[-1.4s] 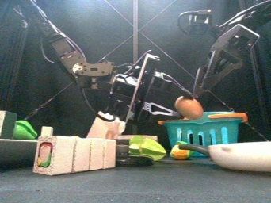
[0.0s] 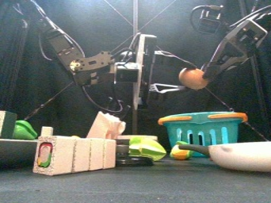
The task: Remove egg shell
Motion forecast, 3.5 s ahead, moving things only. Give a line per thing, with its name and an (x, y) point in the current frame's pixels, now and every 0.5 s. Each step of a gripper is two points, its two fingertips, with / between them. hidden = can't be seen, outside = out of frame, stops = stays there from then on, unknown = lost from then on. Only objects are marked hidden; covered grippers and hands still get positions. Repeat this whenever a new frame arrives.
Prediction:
brown toy egg: (193, 78) (195, 83) (195, 82) (195, 82) (193, 84) (191, 85) (188, 87) (185, 90)
brown eggshell half: (200, 80) (202, 85) (203, 84) (203, 83) (202, 85) (201, 86) (201, 88) (203, 90)
left gripper: (196, 68)/(189, 88) (199, 73)/(191, 92) (199, 72)/(191, 92) (199, 72)/(191, 92) (196, 74)/(189, 93) (194, 75)/(187, 94) (192, 78)/(184, 97) (189, 81)/(180, 99)
right gripper: (205, 78)/(200, 75) (204, 81)/(200, 78) (204, 85)/(200, 81) (202, 85)/(200, 80) (201, 86)/(199, 81) (200, 87)/(199, 82) (201, 88)/(200, 83) (204, 91)/(202, 85)

